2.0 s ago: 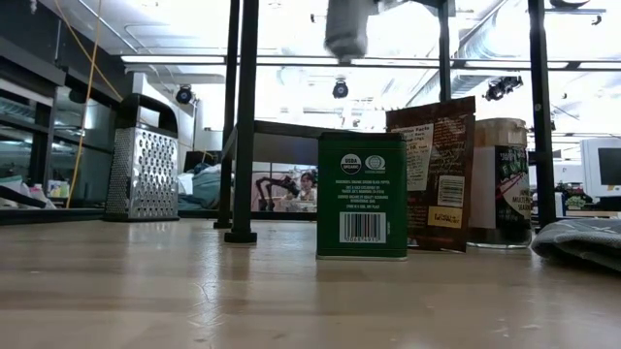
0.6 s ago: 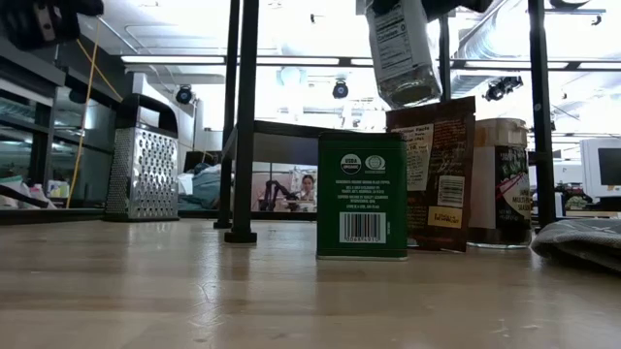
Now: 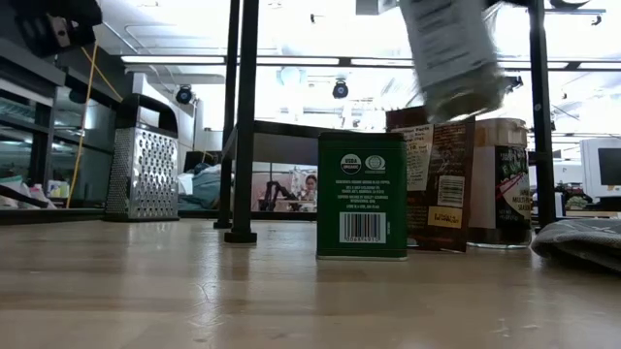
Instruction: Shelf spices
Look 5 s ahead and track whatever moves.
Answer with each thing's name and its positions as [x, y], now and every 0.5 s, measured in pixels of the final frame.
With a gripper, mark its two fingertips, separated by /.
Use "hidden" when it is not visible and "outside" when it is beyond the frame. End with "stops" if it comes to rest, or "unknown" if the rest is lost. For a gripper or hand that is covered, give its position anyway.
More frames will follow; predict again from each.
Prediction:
white-lidded bagel seasoning jar: [449, 35] [485, 102] [444, 102] [435, 126] [443, 150] stops
black metal shelf rack: [381, 114] [381, 114] [381, 114] [381, 114] [381, 114] [381, 114] [377, 114] [360, 112] [344, 111] stops
robot's left gripper: outside outside outside [20, 39]/[20, 39] outside outside outside outside [198, 21]/[198, 21] outside outside
robot's right gripper: [413, 1]/[426, 36] [423, 45]/[439, 94] [387, 47]/[396, 88] [373, 48]/[392, 104] outside outside outside outside outside outside outside

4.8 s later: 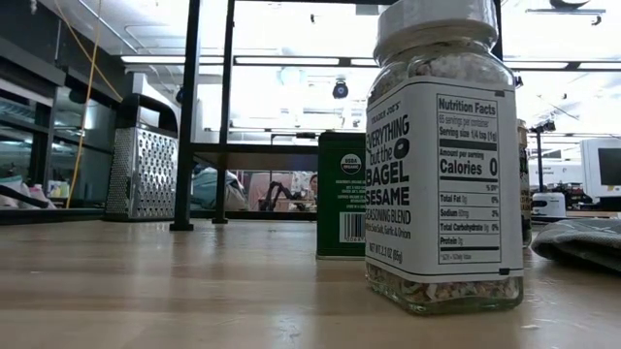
robot's left gripper: outside outside outside [295, 32]/[250, 2] [318, 88]/[292, 69] [322, 78]/[283, 62] [381, 113]/[354, 112] [382, 99]/[355, 94] [409, 72]/[392, 69] [410, 100]/[390, 94] [407, 105]/[389, 97]

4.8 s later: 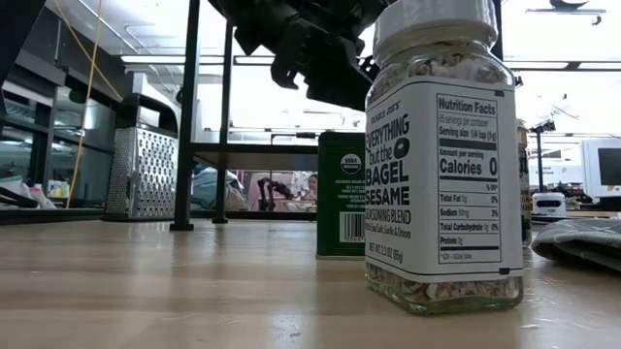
green pepper tin: [362, 196] [362, 196] [362, 196] [362, 196] [362, 181] [298, 77] [276, 93] [270, 125] stops
black metal shelf rack: [342, 111] [342, 111] [342, 111] [342, 111] [342, 111] [342, 111] [333, 111] [326, 111] stops
robot's left gripper: [414, 100]/[396, 94] [310, 91]/[278, 61] [316, 84]/[304, 42] [338, 130]/[335, 97] [359, 159]/[368, 145] [299, 24]/[305, 12] [266, 85]/[279, 80] [260, 108]/[283, 101] [261, 54]/[283, 44] [310, 33]/[311, 32] [310, 93]/[310, 93]
robot's right gripper: outside outside outside outside outside outside outside/[416, 18] outside outside outside outside

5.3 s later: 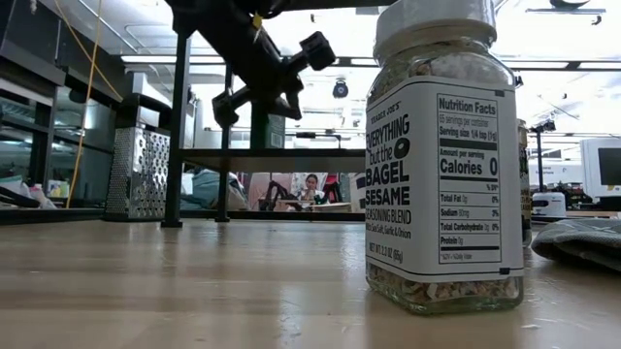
white-lidded bagel seasoning jar: [443, 150] [443, 150] [443, 150] [443, 150] [443, 150] [443, 150] [422, 152] [414, 156] [475, 159] [536, 162] [541, 163]
robot's left gripper: [301, 106]/[301, 106] [281, 117]/[281, 117] [323, 71]/[323, 71] outside outside outside outside outside outside outside outside
robot's right gripper: outside outside outside outside outside outside/[444, 19] outside/[467, 28] [348, 24]/[436, 81] outside outside outside

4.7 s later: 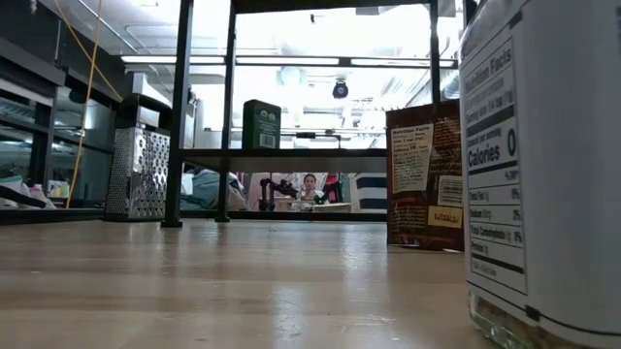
white-lidded bagel seasoning jar: [561, 163] [528, 163] [496, 163] [496, 163] [495, 163] [494, 163] [482, 139] [433, 102] [355, 99] [324, 91] [326, 99]
robot's right gripper: outside outside outside outside [407, 21]/[529, 56] [403, 131]/[542, 143] [441, 145]/[522, 148] [345, 27]/[399, 45] [306, 91]/[334, 96] [311, 83]/[333, 87] [315, 94]/[336, 99]

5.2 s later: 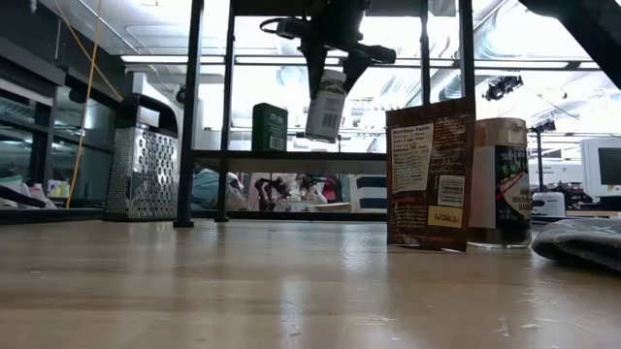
white-lidded bagel seasoning jar: [327, 107] [330, 111] [330, 119] [328, 120] [330, 121] [330, 121] [326, 121] [309, 121] [295, 121] stops
robot's right gripper: [315, 100]/[337, 104] [318, 105]/[342, 110] [317, 106]/[344, 111] [313, 104]/[342, 108] [306, 64]/[333, 71] [371, 94]/[371, 94] [362, 126]/[362, 126] [324, 122]/[324, 122] [358, 70]/[358, 70] [452, 57]/[478, 63] [488, 113]/[550, 103]

